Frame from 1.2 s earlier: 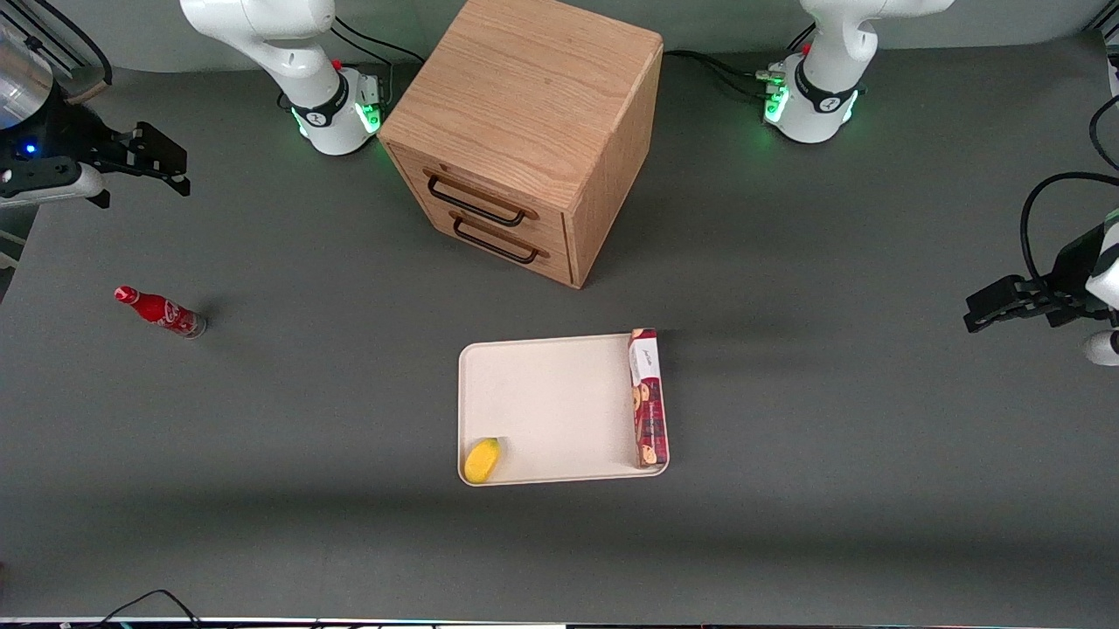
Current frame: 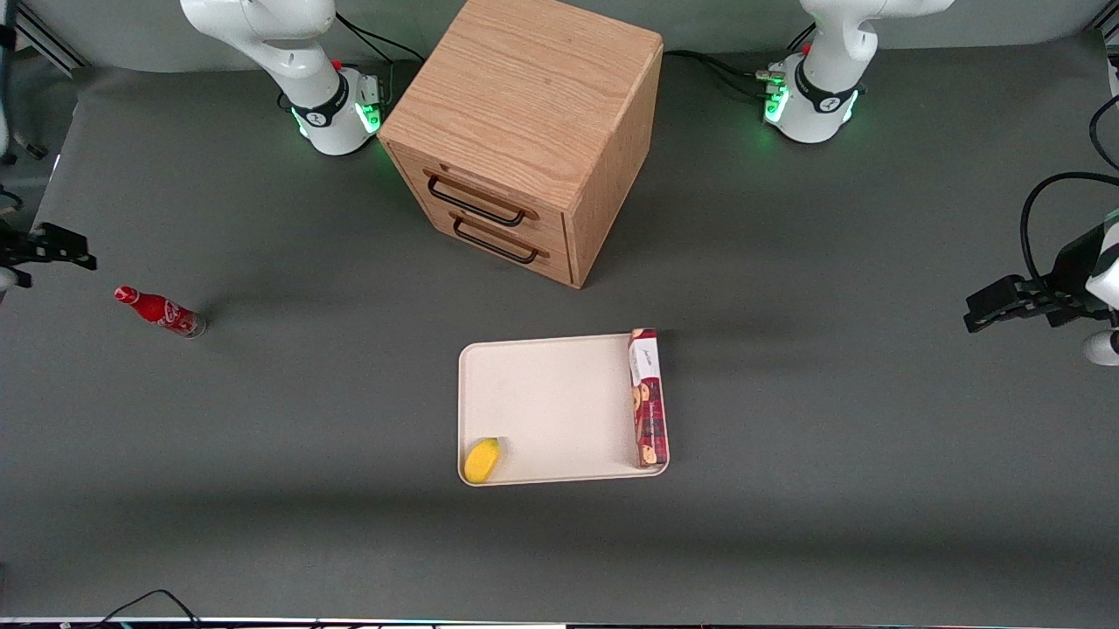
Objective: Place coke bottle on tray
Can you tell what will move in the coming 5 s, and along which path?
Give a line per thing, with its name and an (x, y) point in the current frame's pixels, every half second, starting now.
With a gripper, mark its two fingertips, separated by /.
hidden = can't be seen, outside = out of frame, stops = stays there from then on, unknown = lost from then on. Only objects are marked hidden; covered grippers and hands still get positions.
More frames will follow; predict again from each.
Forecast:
red coke bottle: (163, 313) (163, 313) (163, 313) (157, 313) (119, 307) (132, 287) (321, 295) (449, 347) (472, 361) (478, 365) (484, 369)
left gripper: (93, 267)/(87, 252) (111, 284)/(112, 269) (129, 301)/(137, 286) (127, 304)/(138, 290) (77, 298)/(92, 284) (80, 275)/(97, 259) (290, 284)/(303, 266) (436, 346)/(451, 328) (431, 331)/(445, 315) (400, 299)/(413, 283) (371, 269)/(383, 253)

